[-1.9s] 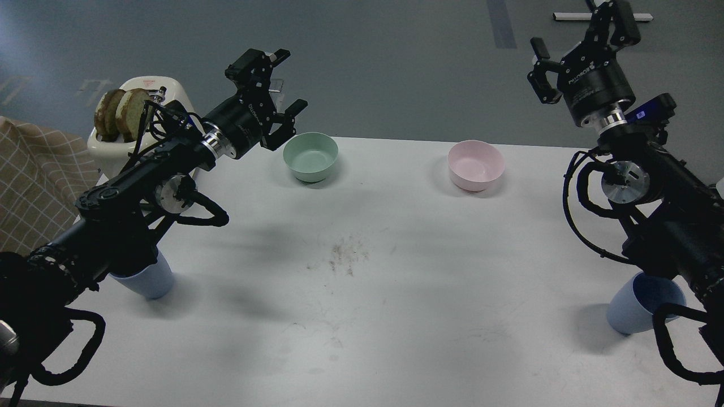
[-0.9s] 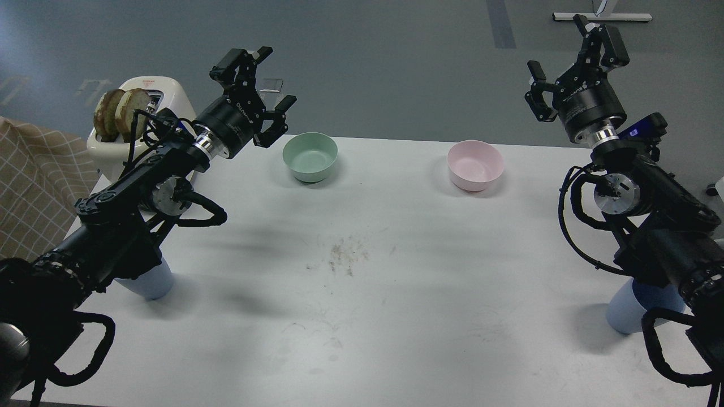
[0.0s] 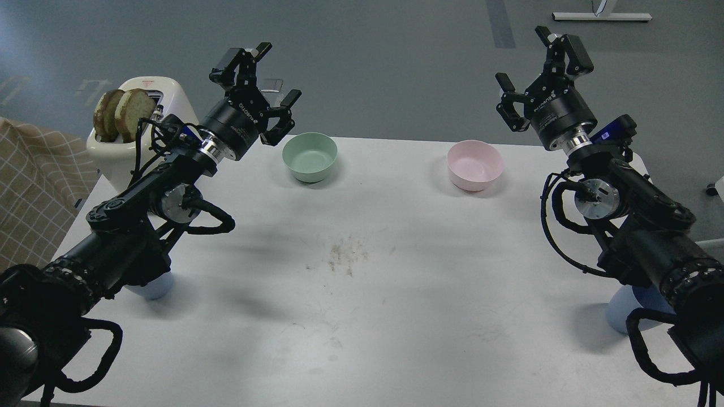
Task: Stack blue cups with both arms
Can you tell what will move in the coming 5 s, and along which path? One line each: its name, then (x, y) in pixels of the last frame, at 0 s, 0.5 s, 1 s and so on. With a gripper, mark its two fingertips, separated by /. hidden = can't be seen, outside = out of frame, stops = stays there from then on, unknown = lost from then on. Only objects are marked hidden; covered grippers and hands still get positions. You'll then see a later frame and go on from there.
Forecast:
blue cup: (140, 268) (140, 268) (140, 268) (140, 268) (140, 268) (140, 268) (140, 268) (140, 268) (140, 263) (184, 216) (342, 211)
robot's left gripper: (268, 47)/(296, 90) (266, 47)/(295, 90) (276, 49)/(304, 92) (277, 46)/(303, 89) (244, 6)/(250, 51) (178, 131)/(145, 120) (124, 239)/(86, 224) (139, 246)/(114, 239) (126, 254)/(126, 254) (159, 206)/(159, 206) (325, 172)/(325, 172)
robot's right gripper: (539, 27)/(500, 70) (535, 17)/(496, 61) (535, 15)/(496, 59) (536, 16)/(497, 60) (545, 5)/(505, 50) (548, 5)/(508, 50) (546, 9)/(506, 53) (548, 13)/(508, 57) (547, 15)/(508, 59) outside/(518, 17) outside

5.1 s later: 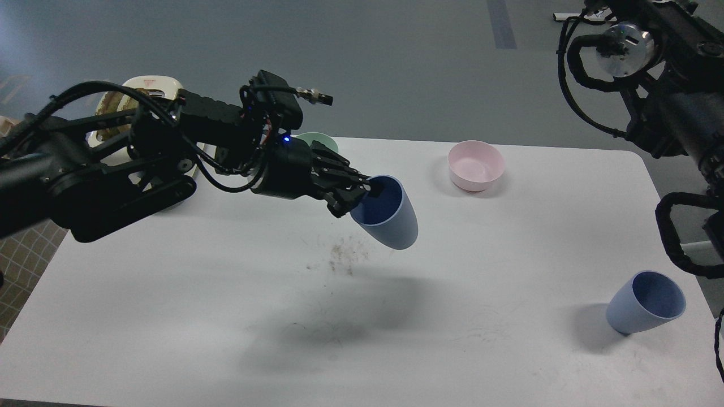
blue cup: (386, 213) (420, 245) (403, 263) (397, 271) stops
robot's left gripper: (358, 182)/(358, 182) (420, 226)/(420, 226) (405, 243)/(405, 243) (400, 261)/(395, 241) (406, 252)/(393, 215) (398, 92)/(365, 83) outside outside outside/(306, 9) outside/(312, 13) outside/(312, 13)
robot's right gripper: outside outside outside outside outside outside (630, 0)/(635, 42) (696, 249)/outside (711, 270)/outside (690, 281)/outside (651, 286)/(685, 288)

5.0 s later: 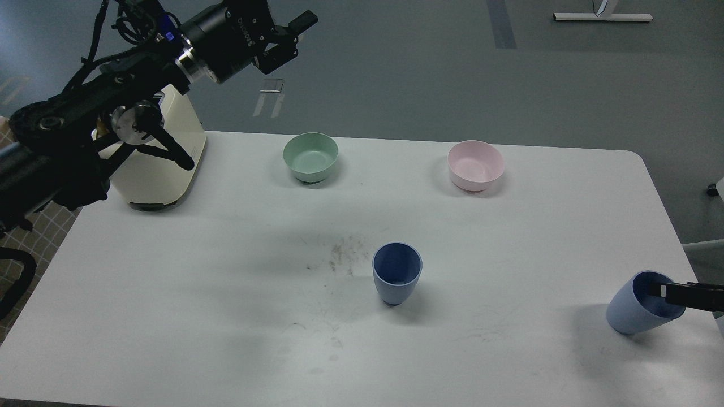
blue cup: (645, 302) (637, 306) (636, 240) (581, 194) (486, 210) (416, 229) (414, 239) (409, 243) (393, 257) (398, 257) (401, 253)
robot's left gripper: outside/(312, 13) outside/(313, 15) outside/(313, 15) outside/(308, 14) outside/(306, 15) outside/(308, 17) outside/(308, 17) outside/(307, 16) outside/(307, 16) outside/(302, 15) outside/(286, 33)
robot's right gripper: (650, 286)/(684, 289) (641, 294)/(641, 294) (651, 247)/(651, 247) (565, 138)/(565, 138) (434, 170)/(434, 170) (422, 214)/(422, 214) (419, 226)/(419, 226) (412, 232)/(415, 227) (411, 241)/(428, 212) (410, 62)/(450, 55) outside

